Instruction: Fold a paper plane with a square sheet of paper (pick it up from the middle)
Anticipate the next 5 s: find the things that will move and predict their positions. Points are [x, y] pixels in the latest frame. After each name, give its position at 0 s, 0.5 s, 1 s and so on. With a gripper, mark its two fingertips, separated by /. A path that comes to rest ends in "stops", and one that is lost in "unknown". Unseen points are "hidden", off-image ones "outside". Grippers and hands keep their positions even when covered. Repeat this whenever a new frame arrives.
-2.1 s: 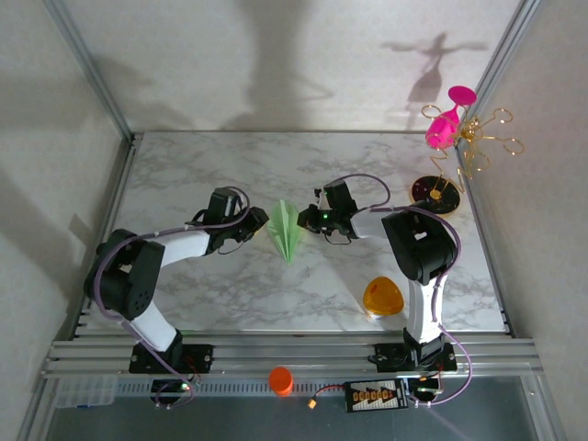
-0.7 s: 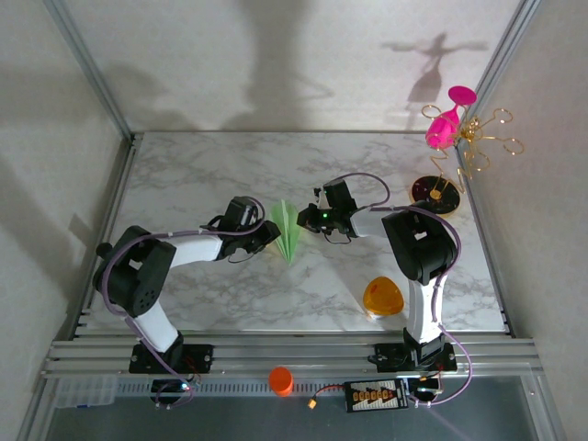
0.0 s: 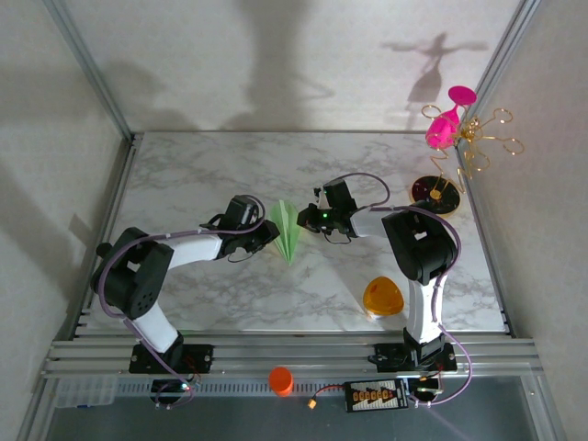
green folded paper: [286, 230] [286, 230] [286, 230] [286, 230] [286, 230] [286, 230] [286, 229] [287, 216] [284, 189] stops
robot's left gripper: [273, 237]/[278, 234] [275, 237]/[280, 233] [281, 239]/[289, 235] [285, 241]/[296, 236] [284, 240]/[294, 237] [285, 237]/[289, 236] [287, 238]/[291, 237] [286, 228]/[287, 228] [283, 193]/[283, 193] [276, 200]/[280, 200] [273, 200]/[281, 200]
robot's right gripper: [297, 222]/[298, 223] [297, 222]/[298, 223] [297, 222]/[298, 223] [297, 222]/[298, 223] [297, 222]/[298, 223] [297, 222]/[298, 223] [297, 222]/[298, 223] [300, 207]/[314, 212] [327, 200]/[347, 207] stops

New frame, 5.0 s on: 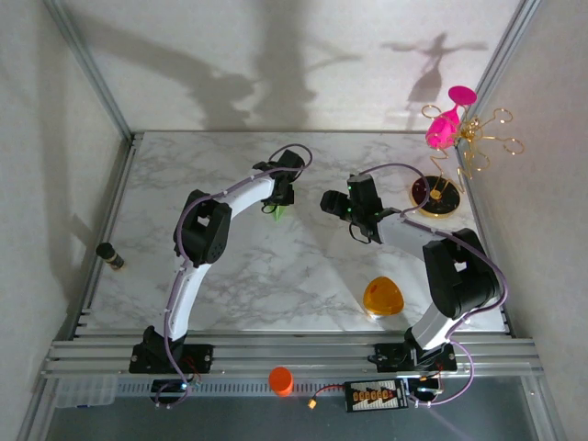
robot's left gripper: [273, 200]/[281, 200] [273, 197]/[283, 197] [276, 194]/[284, 194] [277, 191]/[286, 191] [275, 190]/[287, 189] [275, 177]/[289, 176] [221, 149]/[248, 140] [146, 219]/[177, 200] [132, 240]/[162, 220] [150, 224]/[182, 214] [161, 218]/[191, 210]
robot's right gripper: [327, 200]/[346, 207] [326, 202]/[346, 209] [326, 202]/[346, 209] [326, 203]/[345, 210] [325, 204]/[344, 212] [325, 204]/[344, 212] [338, 178]/[368, 186] [386, 195]/[419, 206] [398, 201]/[431, 211] [399, 211]/[432, 217] [393, 214]/[425, 218]

